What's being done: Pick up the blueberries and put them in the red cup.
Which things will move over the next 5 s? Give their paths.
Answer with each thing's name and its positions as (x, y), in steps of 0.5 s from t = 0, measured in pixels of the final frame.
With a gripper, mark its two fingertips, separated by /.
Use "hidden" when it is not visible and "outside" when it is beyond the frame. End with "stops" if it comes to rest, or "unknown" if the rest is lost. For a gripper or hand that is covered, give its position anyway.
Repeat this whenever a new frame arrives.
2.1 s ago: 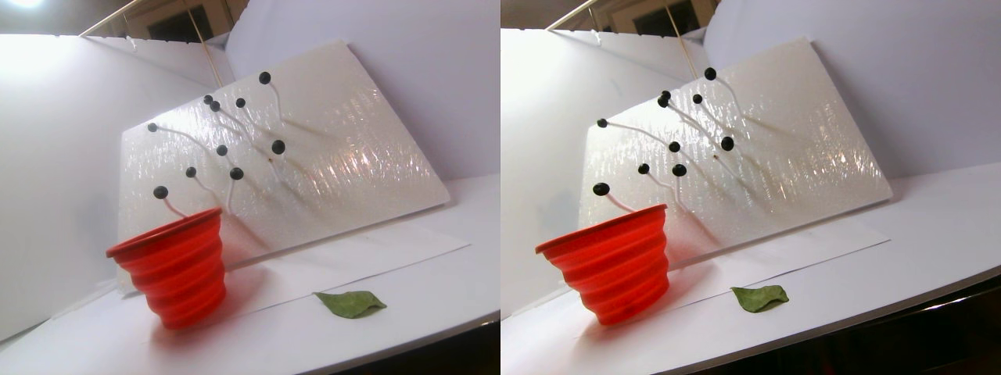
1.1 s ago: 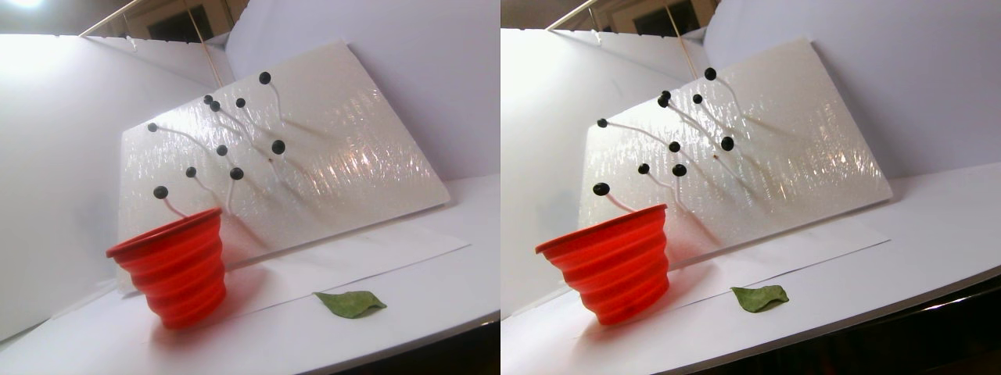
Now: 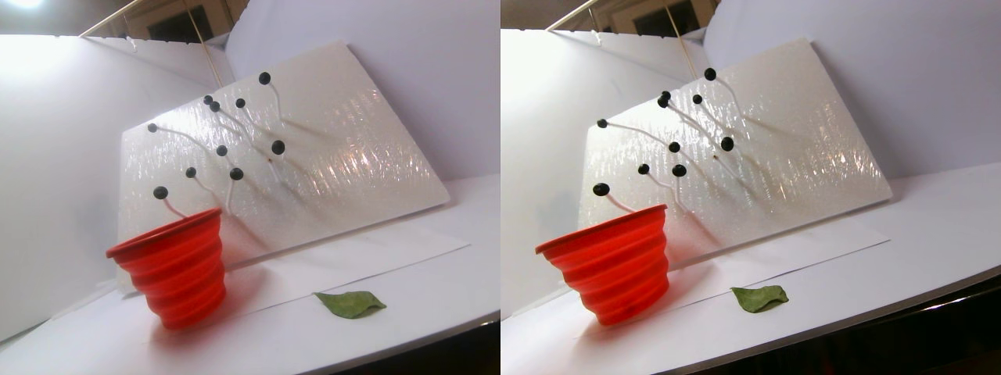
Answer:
black gripper with red fingertips: outside outside outside outside outside outside (256, 15)/(289, 11) (256, 43)/(288, 39) (252, 63)/(281, 60) (253, 71)/(281, 69) (250, 73)/(278, 71)

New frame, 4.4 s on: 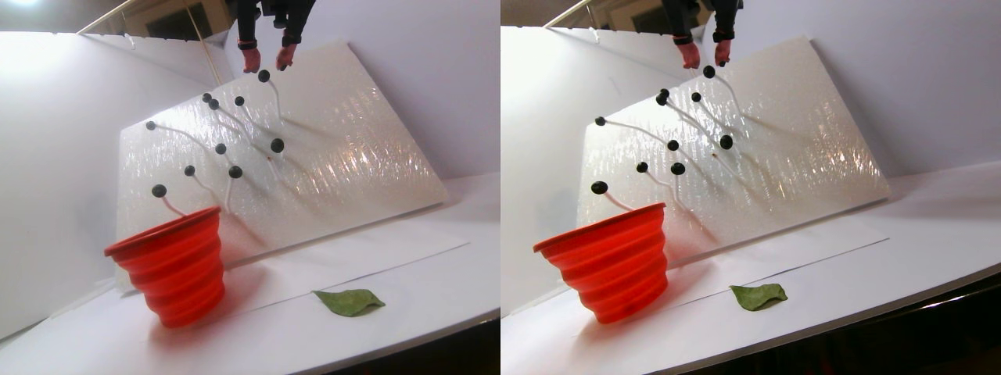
dark blueberry: (264, 77) (264, 77) (264, 77) (264, 77) (264, 77) (264, 77) (266, 77) (267, 78) (258, 72) (248, 67) (238, 61)
black gripper with red fingertips: (253, 70)/(281, 69) (251, 72)/(278, 71) (248, 74)/(275, 73) (249, 79)/(275, 77) (252, 84)/(277, 83) (252, 81)/(277, 80) (255, 80)/(277, 78) (256, 81)/(277, 80) (247, 76)/(267, 74) (237, 71)/(258, 69) (227, 66)/(249, 64)

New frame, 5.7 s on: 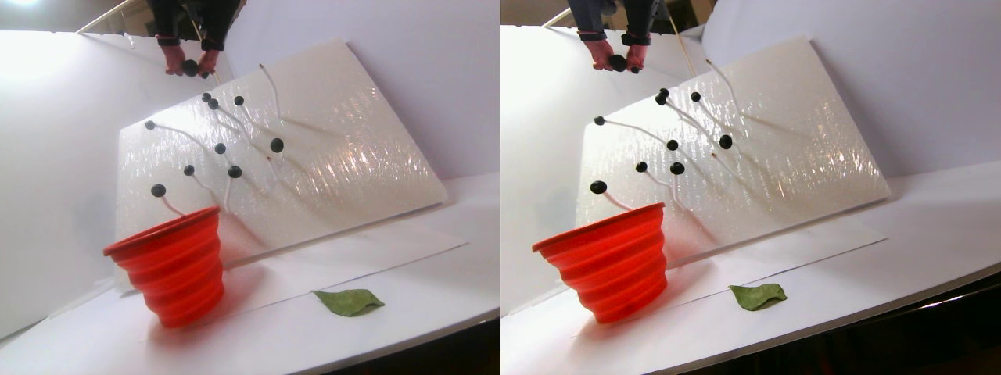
dark blueberry: (189, 67) (174, 108) (164, 145) (162, 166) hidden hidden hidden hidden hidden hidden hidden
black gripper with red fingertips: (177, 72)/(203, 72) (163, 112)/(188, 113) (153, 147)/(177, 149) (149, 161)/(175, 162) (142, 161)/(177, 164) (158, 151)/(193, 153) (178, 145)/(212, 146) (189, 150)/(223, 151) (200, 159)/(232, 157) (210, 167)/(241, 164) (215, 170)/(245, 165)

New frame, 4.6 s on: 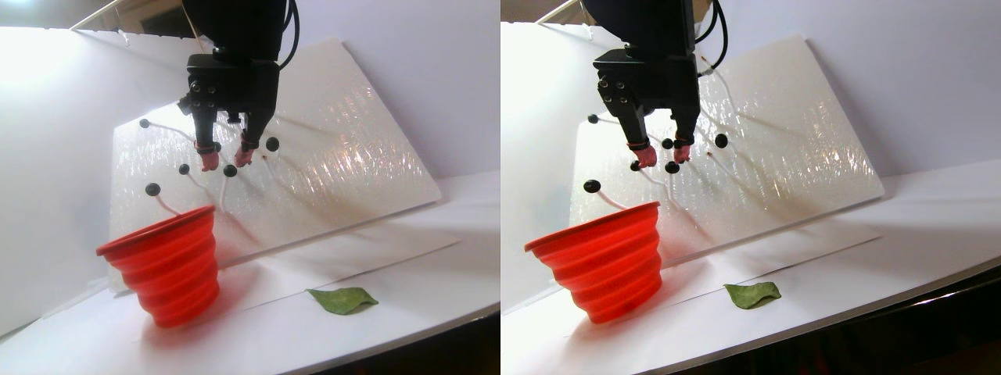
dark blueberry: (235, 172) (235, 172) (232, 170) (230, 171) (229, 172) (228, 168) (228, 161) (203, 151) (178, 141) (163, 159) hidden
black gripper with red fingertips: (211, 169)/(242, 164) (216, 170)/(246, 166) (217, 175)/(246, 172) (217, 176)/(244, 173) (217, 176)/(242, 173) (217, 172)/(241, 170) (217, 166)/(241, 164) (192, 155)/(217, 155) (166, 145)/(192, 145) (150, 162)/(177, 164) (140, 175)/(177, 176)

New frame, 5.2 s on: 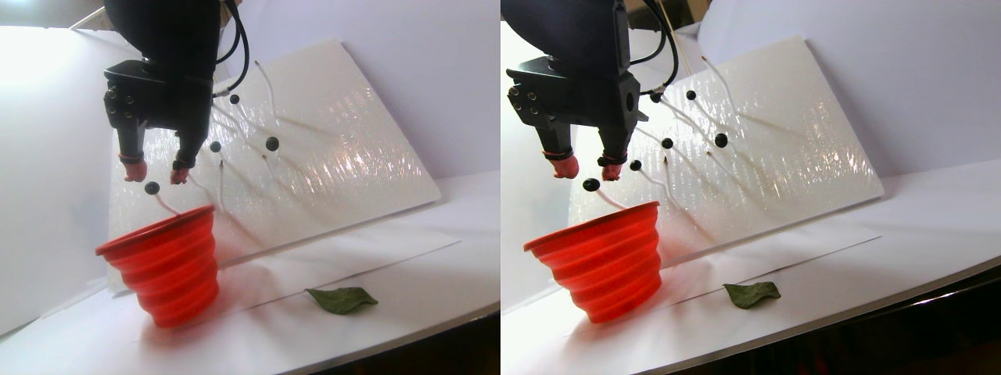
black gripper with red fingertips: (136, 180)/(177, 181) (160, 159)/(197, 159) (178, 133)/(216, 133) (203, 134)/(238, 131) (229, 135)/(261, 129) (249, 137)/(279, 129) (253, 141)/(282, 133) (255, 145)/(283, 137) stops

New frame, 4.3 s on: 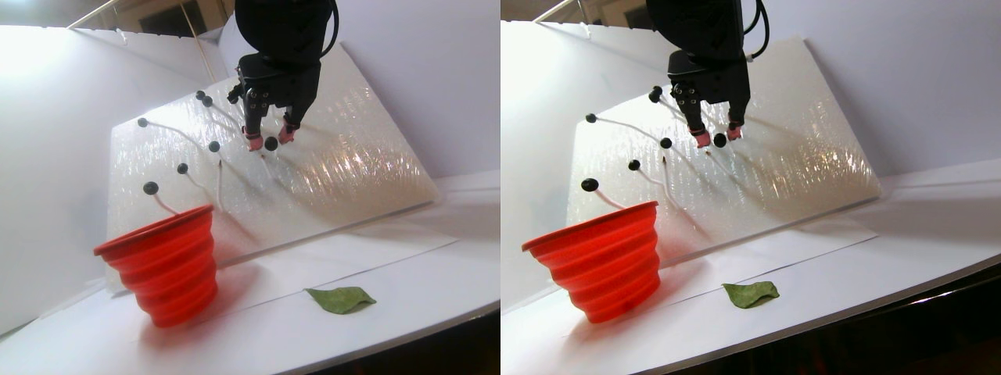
dark blueberry: (275, 145) (275, 145) (274, 144) (273, 143) (268, 140) (259, 131) (239, 121) (215, 113) (186, 114) (165, 136) (150, 152)
black gripper with red fingertips: (256, 150)/(285, 142) (259, 150)/(285, 143) (261, 150)/(285, 144) (262, 150)/(284, 145) (257, 147)/(279, 142) (248, 137)/(270, 134) (228, 127)/(251, 124) (203, 118)/(228, 117) (172, 118)/(200, 118) (150, 140)/(179, 141) (136, 156)/(164, 157)

